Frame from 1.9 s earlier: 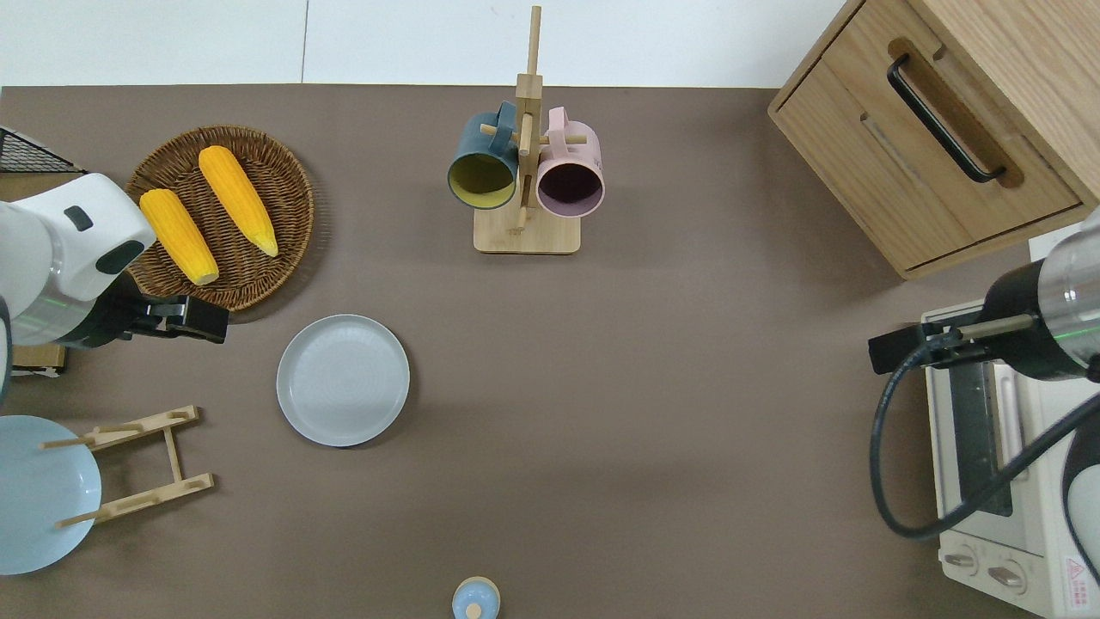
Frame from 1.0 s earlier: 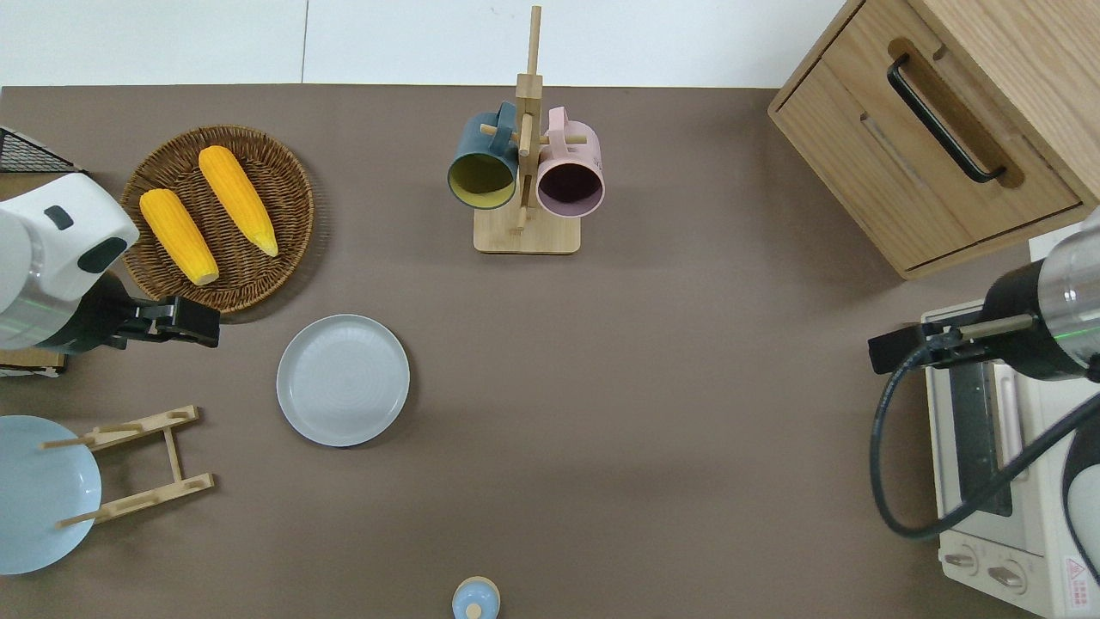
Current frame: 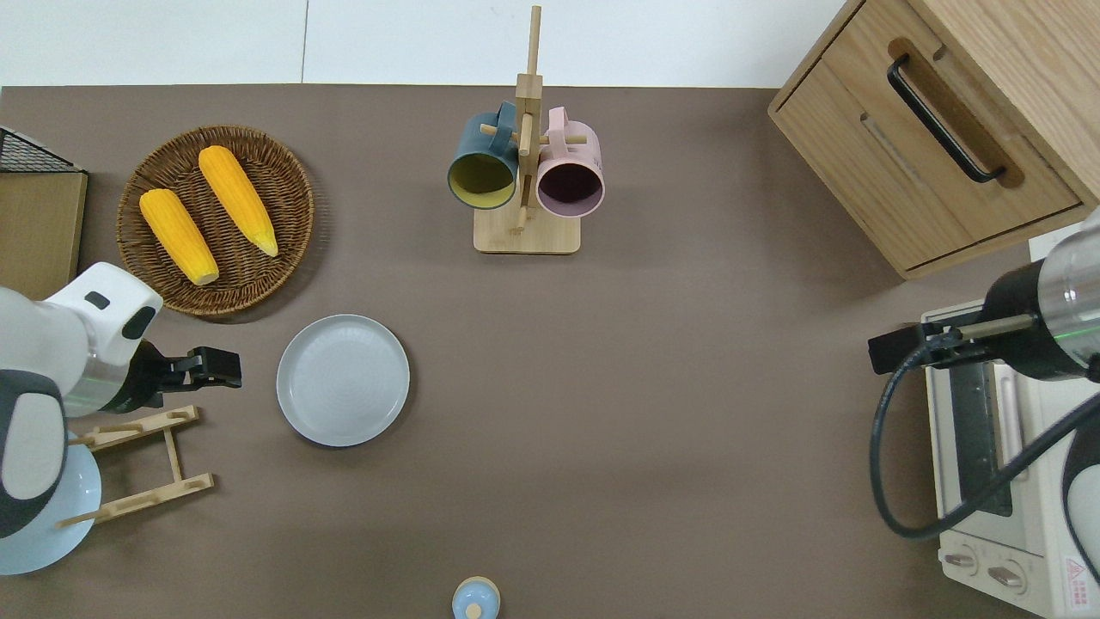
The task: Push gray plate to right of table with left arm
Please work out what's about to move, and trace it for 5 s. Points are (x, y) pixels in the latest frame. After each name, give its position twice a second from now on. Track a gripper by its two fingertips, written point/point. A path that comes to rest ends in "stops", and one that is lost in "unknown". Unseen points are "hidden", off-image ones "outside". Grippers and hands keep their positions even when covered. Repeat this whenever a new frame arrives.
gray plate: (344, 380) (344, 380) (344, 380) (344, 381) (350, 392) (355, 403) (357, 404) (370, 404) (379, 404) (406, 405) (472, 408)
robot's left gripper: (234, 380)/(161, 399) (292, 402)/(227, 422) (303, 417)/(241, 436) (312, 422)/(252, 440) (325, 422)/(267, 438) (310, 426)/(291, 431) (304, 424)/(300, 426) (316, 425)/(314, 426) (337, 428)/(335, 429) (376, 434)/(374, 435) (427, 439)/(425, 440)

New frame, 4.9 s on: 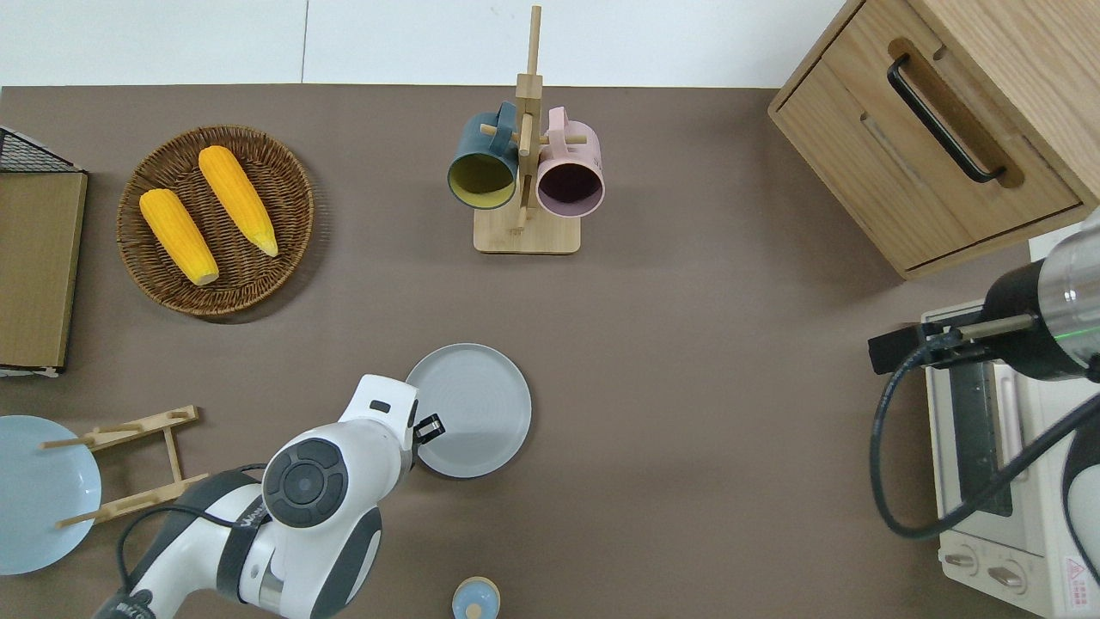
gray plate: (466, 409) (515, 403) (559, 397) (596, 392) (658, 389) (694, 392) (712, 389) stops
robot's left gripper: (419, 439)/(417, 440) (470, 433)/(469, 435) (516, 431)/(514, 433) (570, 425)/(569, 427) (618, 425)/(616, 426) (648, 429)/(646, 430) (663, 424)/(661, 426) (667, 390)/(633, 419) (657, 366)/(607, 406) (576, 344)/(510, 377) (438, 331)/(352, 359)

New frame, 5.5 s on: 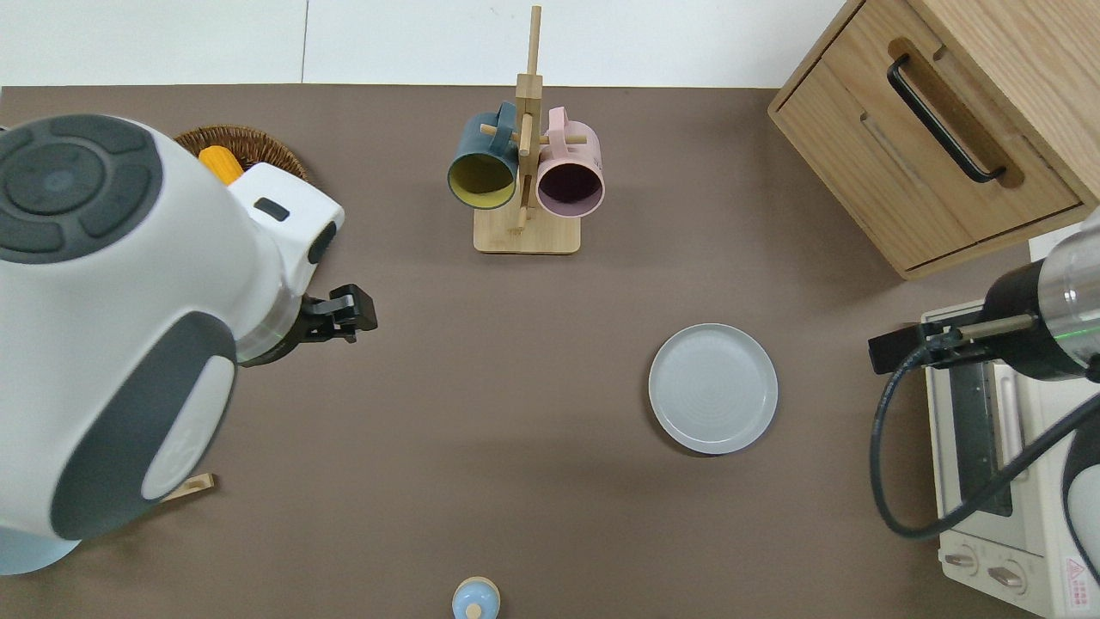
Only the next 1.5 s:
robot's left gripper: (310, 335)/(215, 353) (170, 347)/(71, 363) (151, 350)/(59, 367) (175, 365)/(88, 376)

